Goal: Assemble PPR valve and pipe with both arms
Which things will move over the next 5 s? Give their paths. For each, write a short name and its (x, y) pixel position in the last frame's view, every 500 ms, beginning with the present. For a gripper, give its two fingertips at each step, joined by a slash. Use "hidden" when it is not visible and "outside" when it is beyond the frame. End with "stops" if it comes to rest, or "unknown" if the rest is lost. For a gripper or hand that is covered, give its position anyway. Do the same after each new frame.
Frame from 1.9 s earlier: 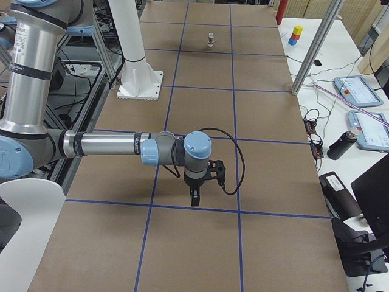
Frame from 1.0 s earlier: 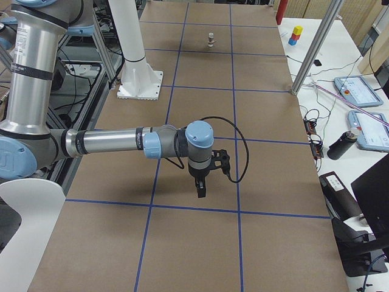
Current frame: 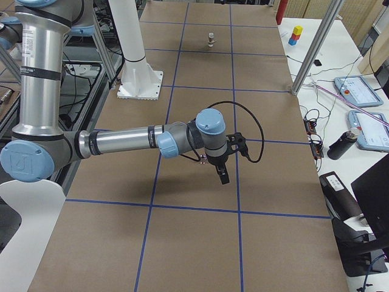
white PPR valve with brass body: (211, 40) (211, 40) (211, 40) (211, 40) (211, 40) (212, 40) (213, 42) (214, 44) (213, 58) (212, 75) (210, 81)
robot's left gripper: (227, 2)/(222, 6) (222, 21)/(217, 25) (219, 31)/(214, 36) (216, 35)/(208, 39) (214, 38)/(206, 42) (212, 40)/(207, 42) (212, 39)/(208, 41) (214, 42)/(212, 44) (212, 59)/(211, 62) (212, 75)/(211, 79) (210, 80)/(209, 84)

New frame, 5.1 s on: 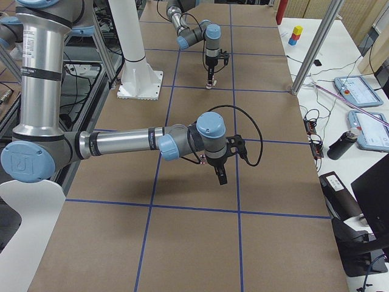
robot's left gripper: (210, 81)/(209, 85) (210, 82)/(209, 86) (212, 79)/(210, 86) (214, 70)/(212, 77) (218, 36)/(214, 42) (228, 4)/(221, 9) outside stops
robot's right gripper: (217, 162)/(223, 181) (217, 162)/(223, 181) (217, 162)/(223, 181) (217, 162)/(223, 180) (217, 155)/(222, 174) (214, 142)/(218, 160) (211, 137)/(217, 152) (206, 141)/(213, 155) (204, 144)/(211, 157) (204, 147)/(211, 161) (202, 152)/(207, 165)

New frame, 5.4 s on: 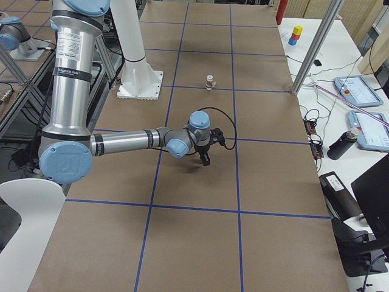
small chrome pipe fitting: hidden hidden (208, 144) (212, 125) (218, 91) (216, 71) (215, 71) (213, 72) stops
robot's right gripper: (201, 154)/(205, 165) (202, 157)/(204, 161) (203, 150)/(205, 154) (214, 121)/(215, 126) (218, 84)/(219, 88) (216, 67)/(215, 70) (214, 65)/(214, 68) (213, 68)/(212, 71) stops

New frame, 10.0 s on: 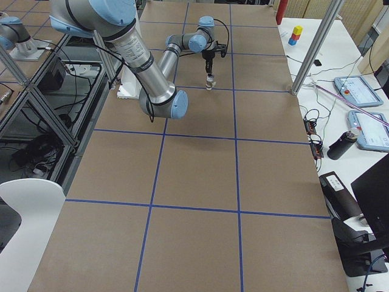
robot's right gripper: (210, 74)/(210, 76) (210, 74)/(209, 76) (210, 73)/(209, 76) (210, 73)/(209, 76) (210, 74)/(209, 76) (209, 73)/(209, 76) (210, 72)/(209, 77) (211, 69)/(211, 75) (222, 65)/(222, 75) (231, 89)/(234, 100) (230, 127)/(237, 140)

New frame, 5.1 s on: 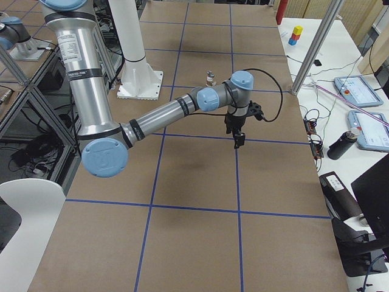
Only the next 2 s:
robot's right gripper: (229, 133)/(236, 146) (215, 162)/(221, 179) (210, 175)/(214, 194) (209, 179)/(211, 199) (209, 179)/(211, 199)

